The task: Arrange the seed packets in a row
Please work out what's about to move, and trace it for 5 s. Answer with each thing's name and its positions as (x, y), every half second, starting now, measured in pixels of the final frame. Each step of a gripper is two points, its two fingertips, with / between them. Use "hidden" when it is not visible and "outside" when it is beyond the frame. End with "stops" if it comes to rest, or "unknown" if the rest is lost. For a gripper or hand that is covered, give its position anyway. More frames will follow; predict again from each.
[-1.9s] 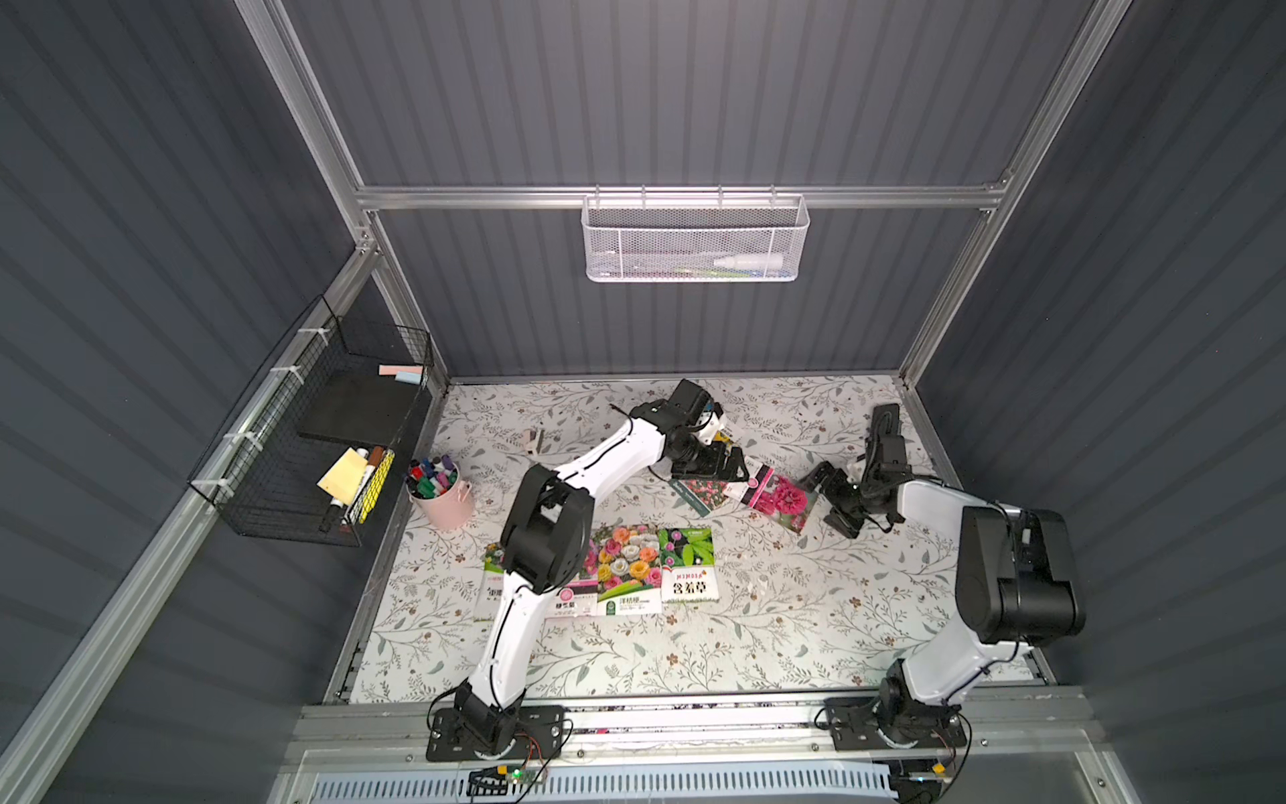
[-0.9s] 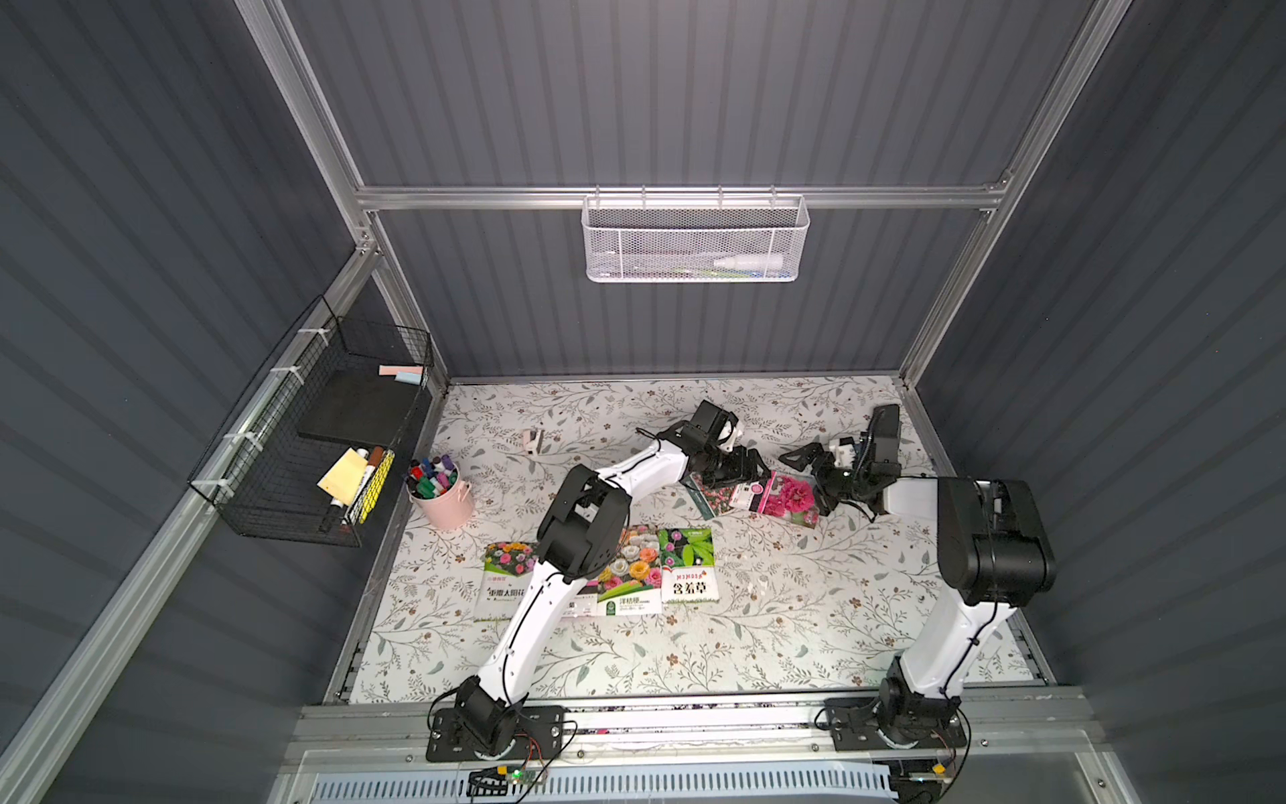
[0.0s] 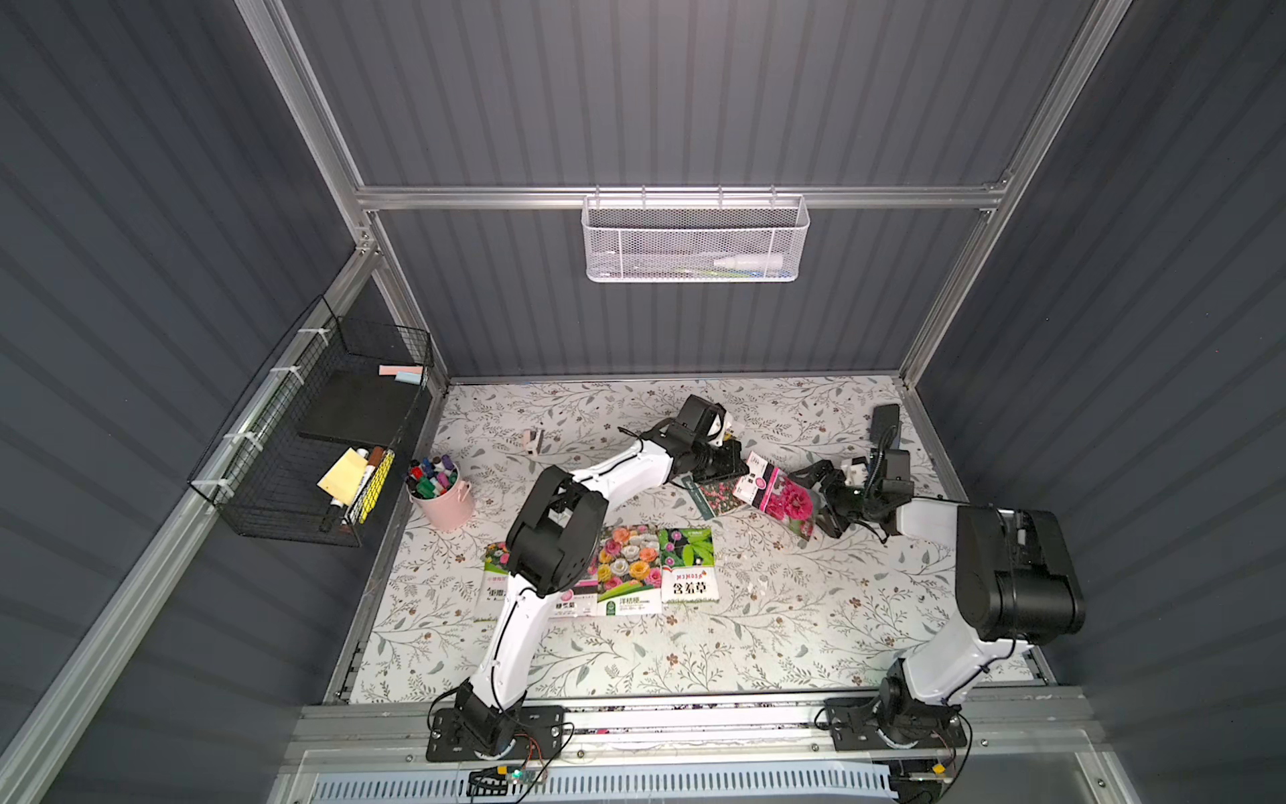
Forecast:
pink flower seed packet: (776, 494) (773, 484) (771, 473) (769, 464) (765, 461) (761, 458) (757, 472) (754, 499) (753, 508) (759, 512) (752, 499)
robot's left gripper: (747, 470)/(748, 470) (736, 457)/(738, 457) (745, 452)/(747, 452) (751, 453)/(753, 453) (745, 459)/(747, 459) (709, 482)/(745, 479) (669, 491)/(712, 483) (708, 495)/(738, 476) (731, 479)/(733, 476) (736, 472)/(737, 471) (729, 462)/(730, 461)
robot's right gripper: (789, 476)/(806, 512) (799, 488)/(812, 528) (797, 498)/(800, 540) (777, 482)/(770, 517) (770, 472)/(766, 483) (775, 468)/(775, 470) (774, 496)/(775, 497) (775, 512)/(776, 513) (774, 514)/(774, 515) (771, 507)/(780, 524) (773, 519)/(778, 539)

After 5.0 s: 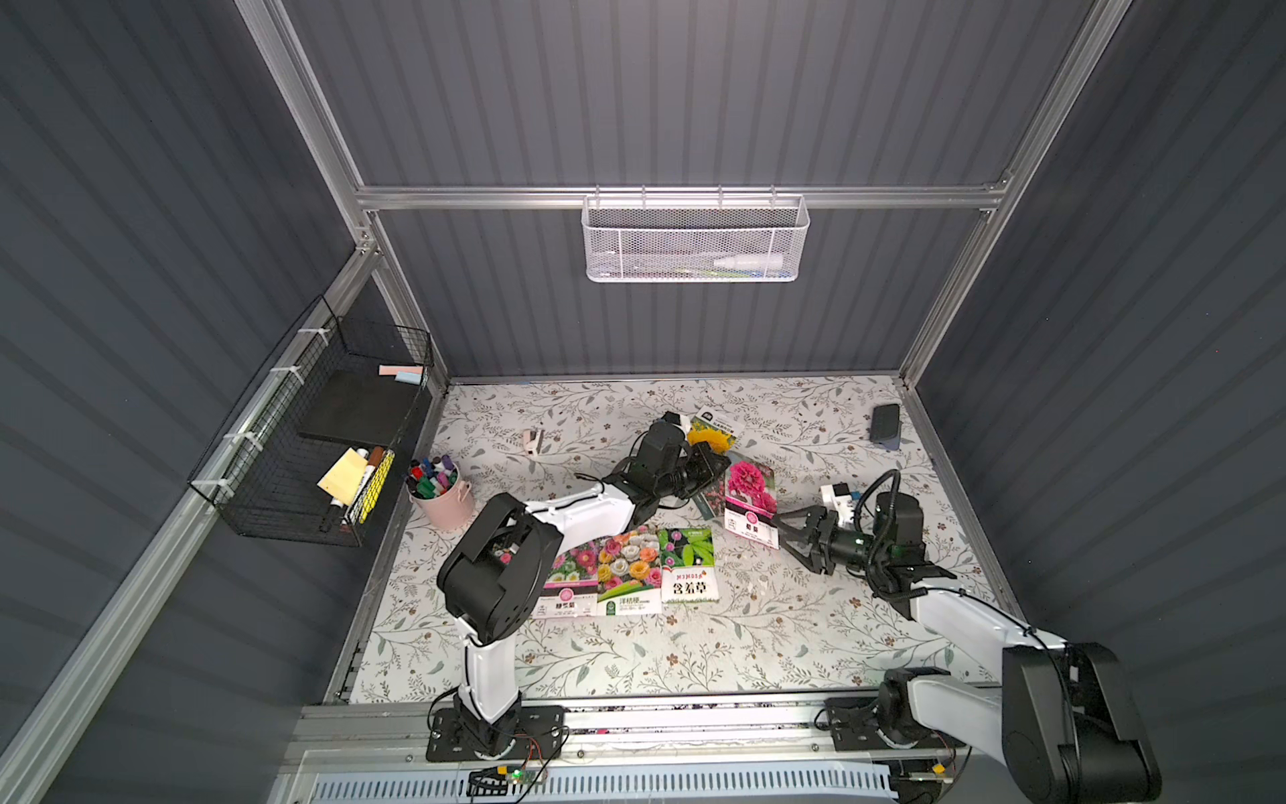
pink flower seed packet: (752, 498) (757, 500) (761, 492) (755, 542) (749, 560) stops
robot's left gripper: (729, 462)/(730, 461) (737, 462)/(738, 461) (732, 475)/(742, 470) (663, 506)/(712, 507) (631, 534)/(681, 541) (627, 537)/(678, 545) (627, 537)/(678, 545) (627, 538)/(678, 546) (646, 521)/(695, 531) (666, 500)/(710, 505) (689, 487)/(727, 475)
robot's right gripper: (773, 519)/(778, 539) (777, 512)/(778, 523) (780, 509)/(781, 510) (776, 551)/(777, 552) (767, 565)/(768, 566) (769, 571)/(770, 572) (765, 568)/(770, 571) (758, 561)/(787, 578) (755, 516)/(793, 538) (755, 463)/(783, 492) (739, 446)/(757, 472)

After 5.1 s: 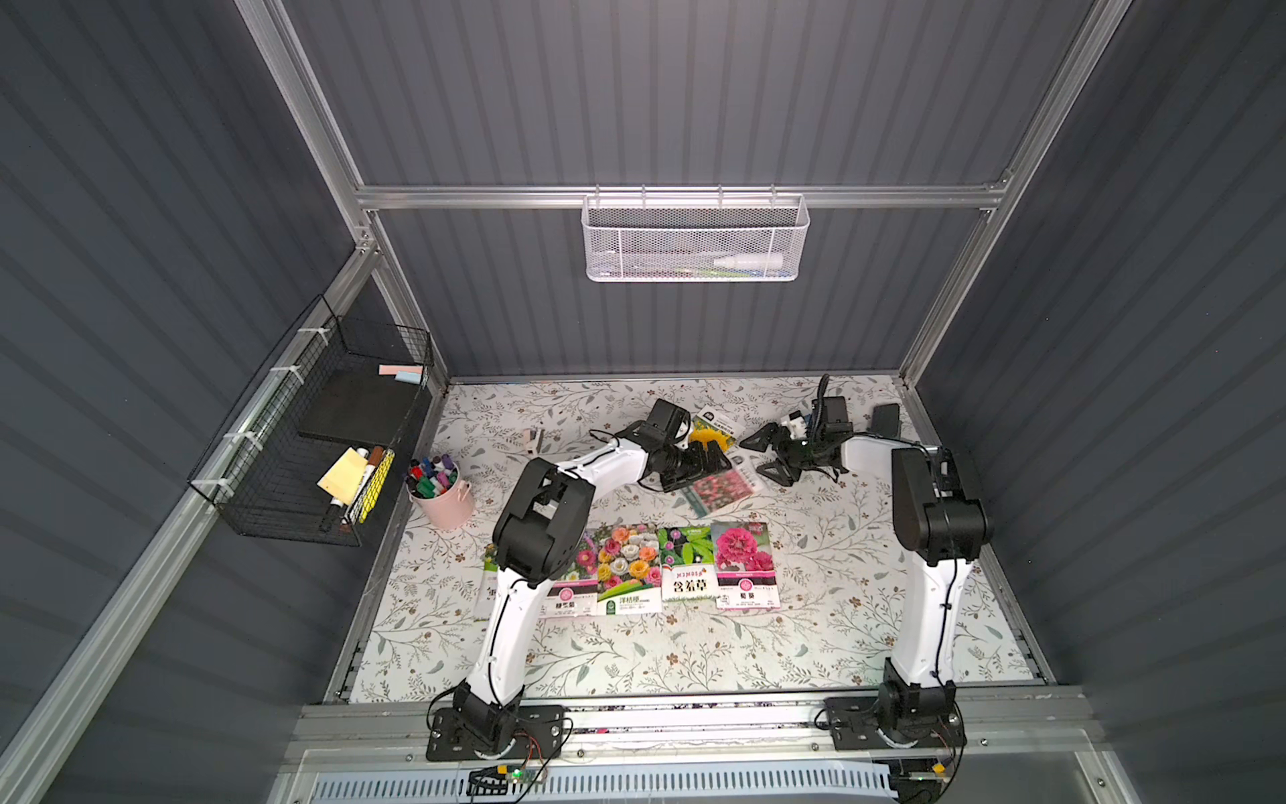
seed packet with small red blossoms: (719, 486) (712, 490) (707, 490) (713, 488) (725, 477) (726, 473) (717, 495) (715, 505) (712, 511) (710, 517) (706, 504)
robot's left gripper: (694, 482)/(731, 468) (701, 480)/(734, 463) (682, 479)/(723, 469) (666, 513)/(707, 501) (687, 490)/(723, 472) (691, 488)/(725, 470) (682, 486)/(720, 470) (678, 506)/(711, 491) (703, 489)/(709, 485) (703, 491)/(704, 490) (690, 486)/(692, 485)
robot's right gripper: (738, 446)/(754, 471) (734, 450)/(745, 474) (732, 448)/(745, 474) (731, 449)/(745, 475) (725, 449)/(737, 472) (731, 473)/(731, 474) (729, 493)/(729, 494) (726, 506)/(726, 506) (726, 516)/(726, 516) (721, 509)/(725, 515) (721, 508)/(735, 531)

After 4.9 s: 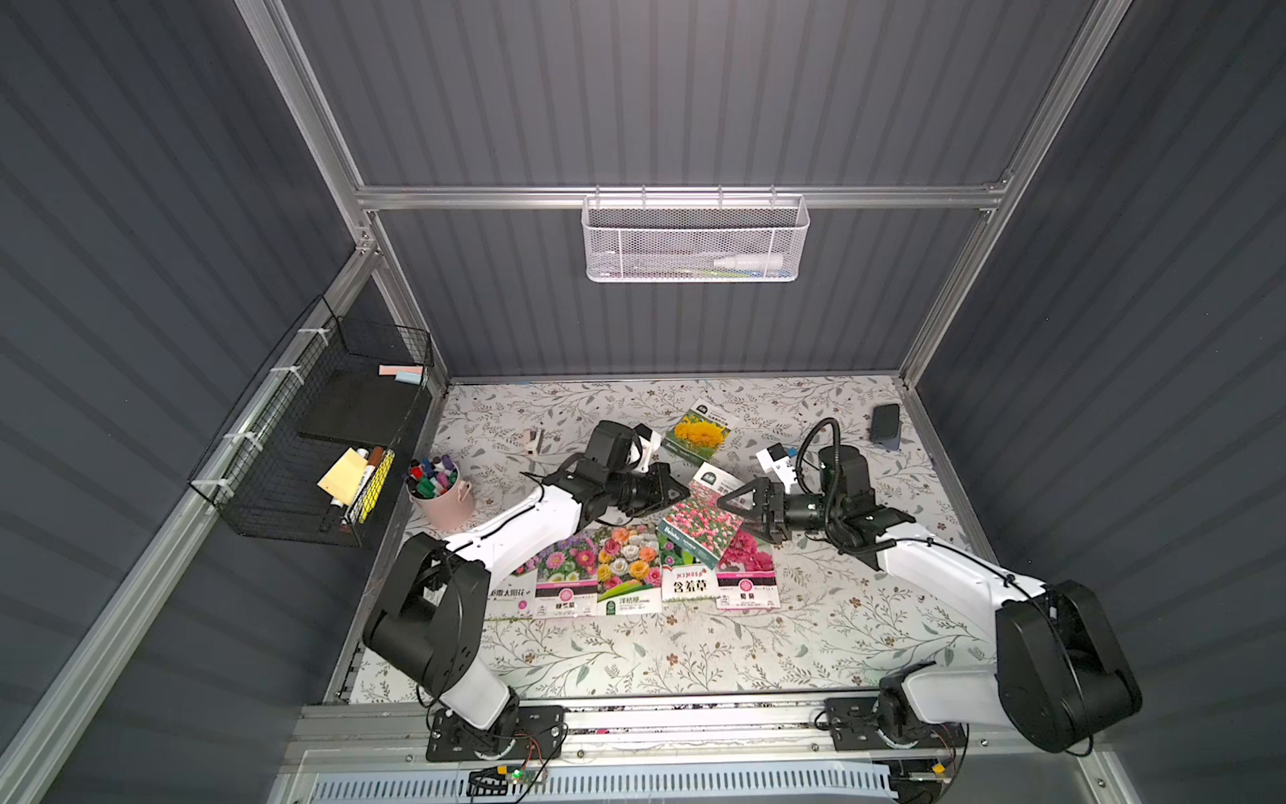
seed packet with small red blossoms: (705, 515) (710, 476) (720, 451) (716, 445) (725, 457) (744, 460) (794, 517) (794, 553) (809, 541) (804, 557) (802, 559)
robot's left gripper: (688, 495)/(690, 494) (701, 453)/(703, 452) (702, 439)/(703, 438) (699, 442)/(700, 441) (698, 452)/(699, 451) (695, 471)/(708, 462) (669, 500)/(708, 487) (655, 526)/(696, 518) stops
robot's right gripper: (718, 503)/(731, 522) (735, 500)/(749, 530) (738, 486)/(747, 520) (736, 465)/(735, 469) (744, 460)/(740, 473) (752, 465)/(752, 466) (820, 516)/(820, 517) (819, 554)/(820, 555) (832, 539)/(833, 540) (831, 563)/(832, 564) (829, 563)/(844, 580)

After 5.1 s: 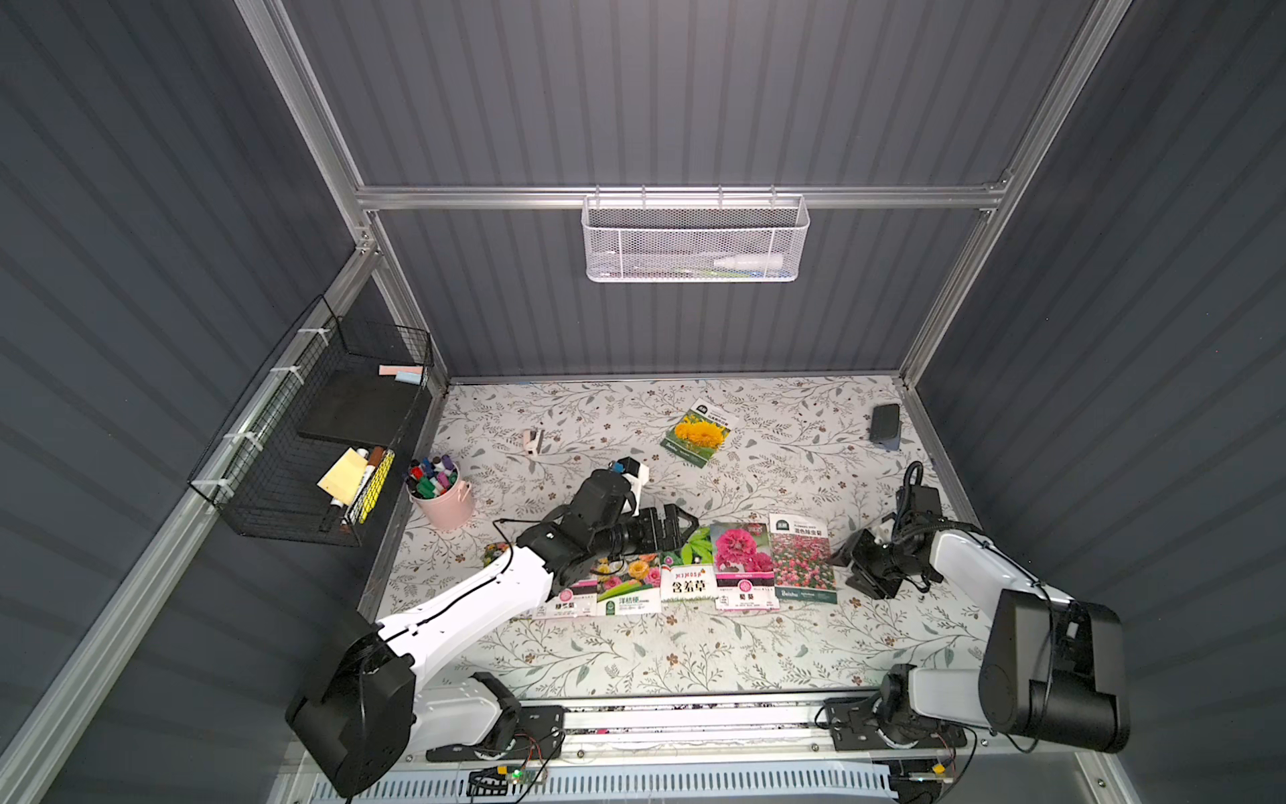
yellow marigold seed packet: (697, 434) (697, 434) (697, 434) (697, 434) (698, 434) (701, 433) (700, 434) (702, 436) (709, 439) (725, 440) (759, 449)
robot's left gripper: (655, 531)/(696, 525) (656, 536)/(697, 529) (656, 538)/(698, 531) (658, 540)/(700, 532) (658, 512)/(704, 511) (657, 447)/(695, 441) (661, 418)/(695, 415) (679, 426)/(701, 404) (702, 437)/(710, 420) (708, 440)/(709, 438) (755, 439)/(756, 438)
robot's right gripper: (828, 561)/(847, 581) (820, 530)/(848, 564) (809, 495)/(832, 528) (801, 486)/(821, 518) (792, 467)/(818, 500) (756, 420)/(778, 450) (726, 406)/(746, 435) (709, 404)/(725, 434) (710, 410)/(723, 440) (719, 423)/(732, 454) (768, 450)/(779, 483)

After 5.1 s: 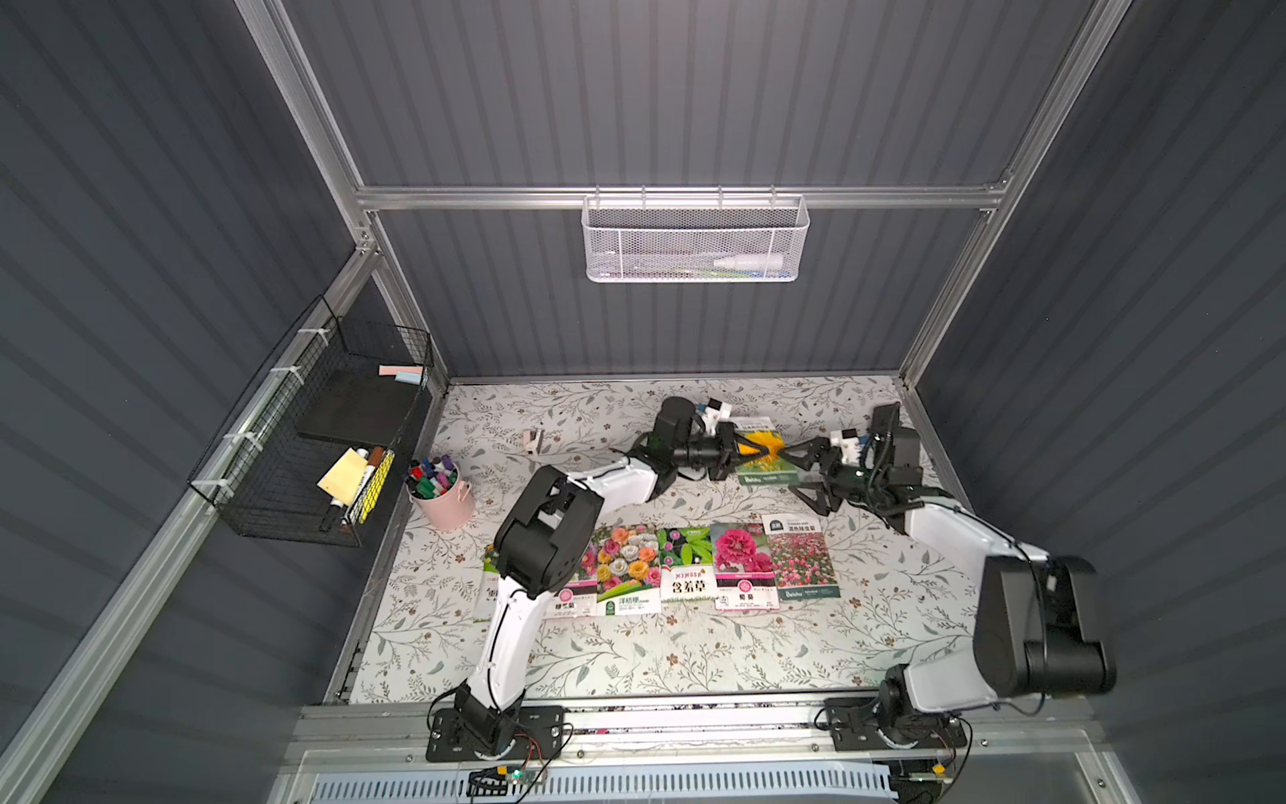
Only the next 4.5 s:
yellow marigold seed packet: (764, 450) (791, 494) (801, 506) (819, 530) (830, 531) (844, 538) (868, 547) (880, 547) (869, 569) (874, 565)
robot's left gripper: (765, 450)/(765, 449) (797, 503)/(798, 502) (794, 524)/(807, 517) (779, 526)/(801, 518) (796, 511)/(803, 505) (812, 493)/(814, 492) (837, 507)/(838, 507) (861, 497)/(863, 496) (834, 531)/(836, 531) (855, 511)/(857, 511)
robot's right gripper: (777, 453)/(788, 486) (806, 489)/(810, 508) (814, 515)/(815, 517) (841, 538)/(842, 539) (846, 535)/(846, 536) (846, 528)/(859, 548) (899, 528)/(926, 576) (914, 511)/(929, 563) (889, 496)/(891, 543) (879, 511)/(881, 558)

